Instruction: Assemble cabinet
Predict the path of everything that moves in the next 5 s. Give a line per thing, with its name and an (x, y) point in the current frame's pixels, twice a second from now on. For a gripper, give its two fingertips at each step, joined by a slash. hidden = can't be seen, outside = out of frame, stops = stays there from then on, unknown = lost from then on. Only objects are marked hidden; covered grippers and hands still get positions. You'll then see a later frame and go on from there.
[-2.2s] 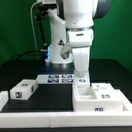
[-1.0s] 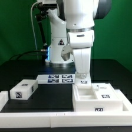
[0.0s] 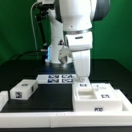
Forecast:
white cabinet door with handle: (82, 81) (81, 86) (82, 88) (83, 90) (84, 92) stops
gripper: (82, 80)/(82, 79) (82, 84)/(82, 83) (84, 89)/(83, 89) (84, 90)/(84, 89) (85, 86)/(85, 85) (79, 75)/(82, 69) (82, 71)/(90, 66) (79, 73)/(92, 67) (78, 74)/(99, 71) (80, 75)/(102, 72) (79, 81)/(102, 79)

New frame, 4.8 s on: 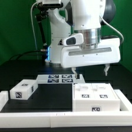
white cabinet body: (95, 99) (95, 99) (95, 99) (95, 99) (95, 99) (95, 100) (96, 98) (97, 96) (97, 93) (95, 90) (94, 88)
white cabinet door with handle: (84, 91) (84, 91) (84, 91) (84, 91) (84, 91) (85, 91) (87, 90) (88, 88) (89, 85) (88, 84) (85, 84)
white cabinet door with handle: (102, 91) (102, 91) (102, 91) (102, 91) (102, 91) (102, 91) (104, 89) (105, 87) (106, 84) (105, 82) (103, 83)
gripper: (80, 79)/(103, 76) (77, 83)/(99, 81) (81, 84)/(103, 82) (77, 92)/(101, 90) (77, 96)/(101, 94) (84, 96)/(95, 95) (87, 96)/(92, 95) (86, 90)/(92, 89) (86, 76)/(92, 76) (86, 68)/(91, 68) (86, 65)/(91, 64)

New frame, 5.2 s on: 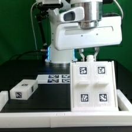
white cabinet body: (93, 88) (94, 88) (95, 91) stops
white cabinet door with handle: (84, 84) (85, 87) (85, 94) stops
white cabinet door with handle: (103, 84) (104, 87) (105, 94) stops
gripper: (87, 62)/(91, 62) (89, 60)/(92, 60) (91, 59)/(93, 58) (81, 67)/(97, 65) (45, 71)/(67, 69) (35, 71)/(58, 69) (25, 75)/(47, 74) (19, 77)/(41, 77) (19, 78)/(41, 77) (6, 81)/(28, 79) (12, 82)/(35, 81)

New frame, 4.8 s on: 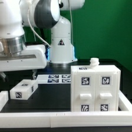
white rectangular cabinet top: (24, 89) (24, 89) (24, 89) (24, 90) (24, 90) (26, 90) (29, 90) (41, 73) (51, 65) (53, 63) (66, 50)
gripper: (8, 81)/(31, 80) (15, 85)/(38, 83) (16, 85)/(39, 84) (14, 84)/(36, 82) (13, 88)/(36, 87) (17, 89)/(33, 87) (20, 88)/(36, 87) (32, 73)/(49, 70) (42, 62)/(60, 60) (42, 63)/(60, 61) (53, 48)/(72, 46)

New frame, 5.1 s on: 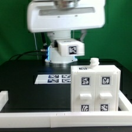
white rectangular cabinet top: (69, 47) (78, 49) (87, 52) (96, 53) (97, 54) (95, 54) (96, 57) (97, 60) (97, 60) (97, 60) (96, 60)
gripper: (58, 47)/(78, 45) (68, 49)/(89, 47) (76, 50)/(96, 49) (84, 52)/(104, 50) (84, 52)/(105, 50) (81, 53)/(102, 51) (85, 55)/(105, 53) (84, 59)/(105, 57) (84, 59)/(105, 57) (84, 59)/(105, 57) (85, 57)/(107, 59)

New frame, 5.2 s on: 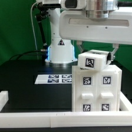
white cabinet body: (96, 91) (99, 91) (99, 91) (100, 90) stops
white cabinet door with handle: (87, 94) (88, 93) (88, 93) (89, 93) stops
white cabinet door with handle: (106, 94) (108, 94) (108, 94) (109, 94) stops
white rectangular cabinet top: (95, 60) (98, 60) (99, 60) (100, 60) stops
gripper: (87, 57)/(108, 59) (93, 56)/(110, 60) (99, 56)/(112, 60) (105, 55)/(113, 60) (106, 45)/(118, 49) (101, 46)/(124, 50) (98, 47)/(129, 49) (97, 47)/(129, 47) (100, 50)/(123, 47) (99, 51)/(114, 47) (101, 53)/(110, 49)

